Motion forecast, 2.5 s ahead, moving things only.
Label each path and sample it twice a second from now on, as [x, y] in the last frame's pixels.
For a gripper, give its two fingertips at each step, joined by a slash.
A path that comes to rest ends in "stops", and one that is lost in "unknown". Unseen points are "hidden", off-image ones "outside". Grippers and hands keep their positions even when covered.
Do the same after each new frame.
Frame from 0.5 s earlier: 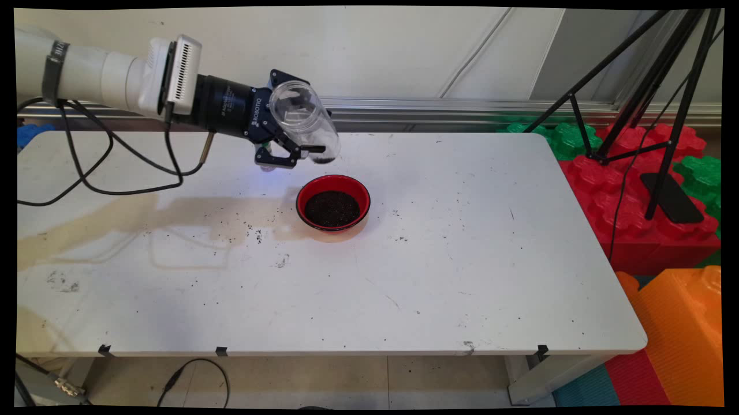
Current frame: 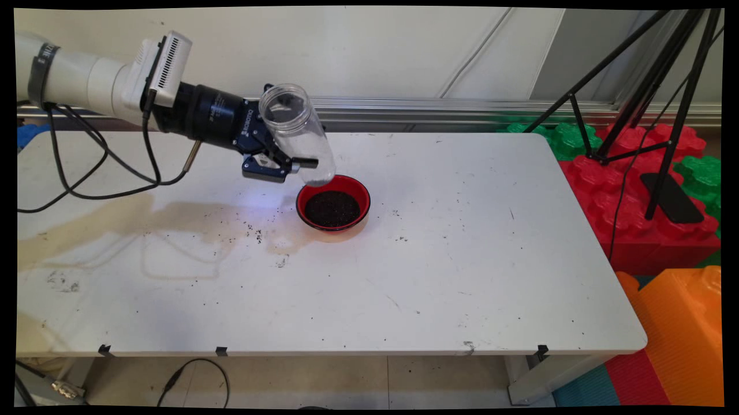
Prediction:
clear plastic jar: [298, 135] [295, 163] [298, 193] [302, 224] [307, 248] [310, 260]
black robot gripper: [318, 163]/[301, 113] [313, 189]/[296, 143] [314, 219]/[298, 173] [316, 249]/[303, 204] [319, 272]/[309, 228] [321, 284]/[313, 240]

